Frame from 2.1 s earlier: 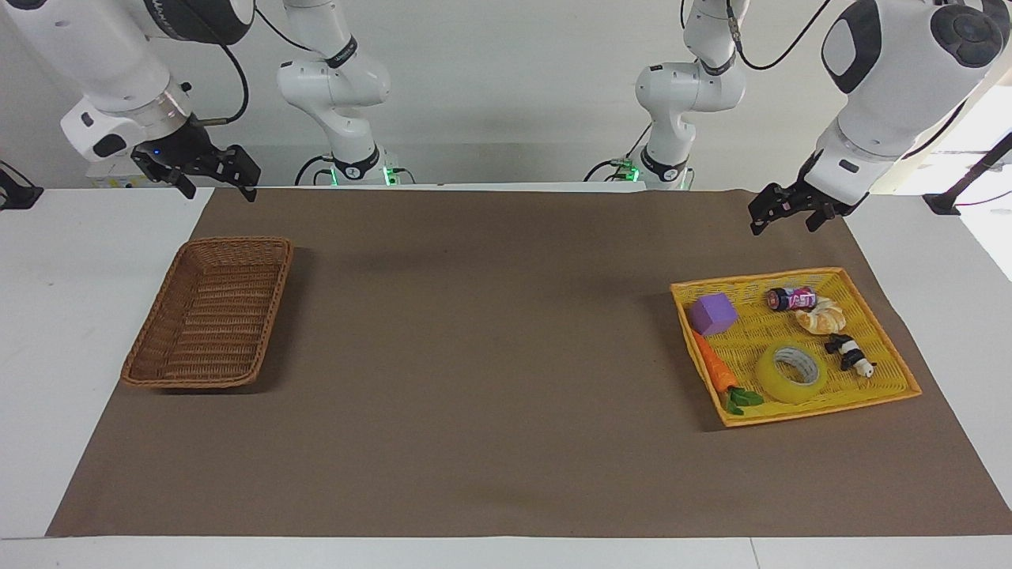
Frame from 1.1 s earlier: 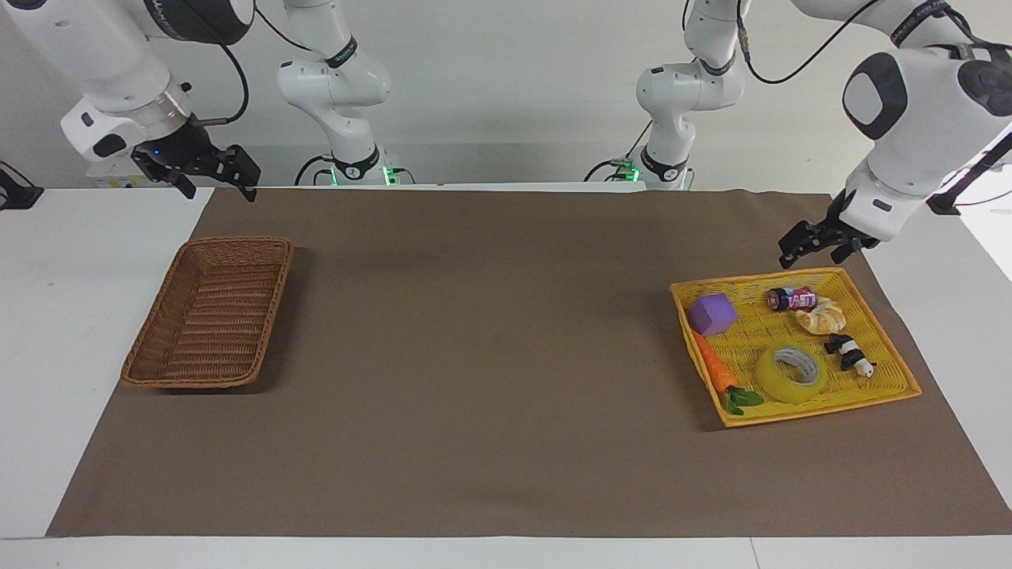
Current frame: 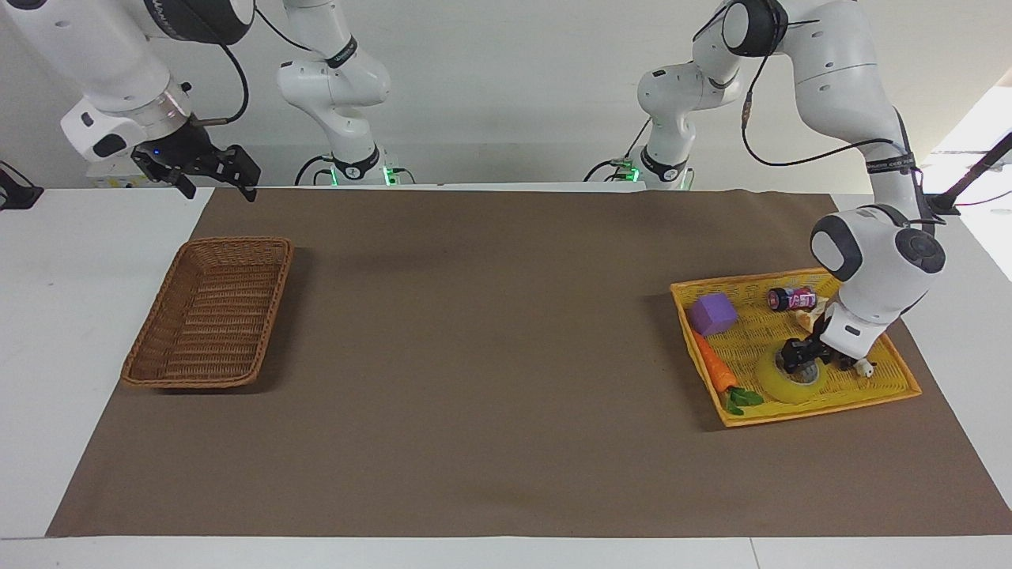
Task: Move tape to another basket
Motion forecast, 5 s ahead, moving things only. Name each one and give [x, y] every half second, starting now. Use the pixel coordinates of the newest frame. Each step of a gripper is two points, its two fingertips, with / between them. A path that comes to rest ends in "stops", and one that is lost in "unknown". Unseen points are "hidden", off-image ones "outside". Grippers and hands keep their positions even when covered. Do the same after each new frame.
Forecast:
yellow tape roll: [792, 371] [790, 373] [784, 370] [766, 353] [624, 309] [579, 296] stops
robot's left gripper: [791, 369]/[820, 366] [791, 376]/[813, 373] [796, 376]/[806, 375] [775, 354]/[786, 353] [621, 313]/[631, 311] [592, 303]/[602, 301] stops
robot's right gripper: [194, 194]/[251, 197] [194, 194]/[251, 197] [194, 194]/[251, 197] [194, 194]/[251, 197] [194, 194]/[251, 197] [194, 194]/[251, 197] [261, 213]/[306, 198] [416, 286]/[443, 268] [509, 302]/[528, 290] [541, 300]/[562, 290] [549, 297]/[570, 286]

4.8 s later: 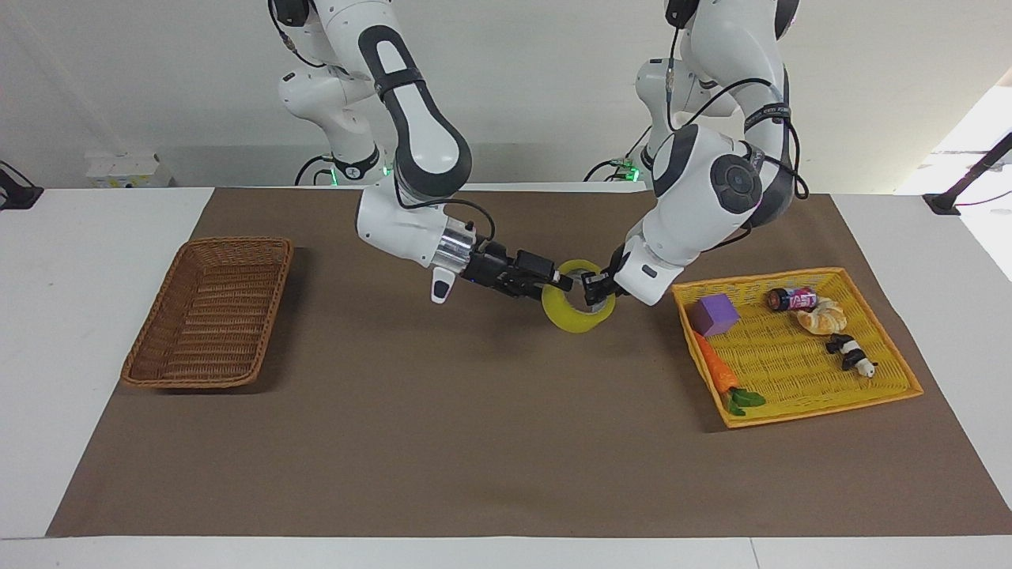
yellow tape roll: [579, 296] [579, 296] [578, 300] [566, 309] [448, 322] [260, 300] [204, 281] [221, 299] [218, 304] [214, 310] [212, 313]
robot's left gripper: [590, 302]/[600, 301] [590, 302]/[600, 301] [586, 300]/[605, 297] [652, 291]/[697, 283] [808, 300]/[848, 287] [806, 298]/[847, 286] [781, 249]/[829, 240] [763, 236]/[813, 229] [765, 230]/[815, 223] [762, 221]/[812, 214] [759, 223]/[809, 216]
robot's right gripper: [548, 297]/[570, 285] [558, 296]/[572, 290] [558, 298]/[571, 291] [557, 300]/[570, 293] [436, 322]/[449, 313] [243, 292]/[250, 282] [193, 280]/[198, 269] [211, 297]/[217, 288] [200, 301]/[213, 284] [151, 300]/[191, 277] [163, 238]/[217, 229]

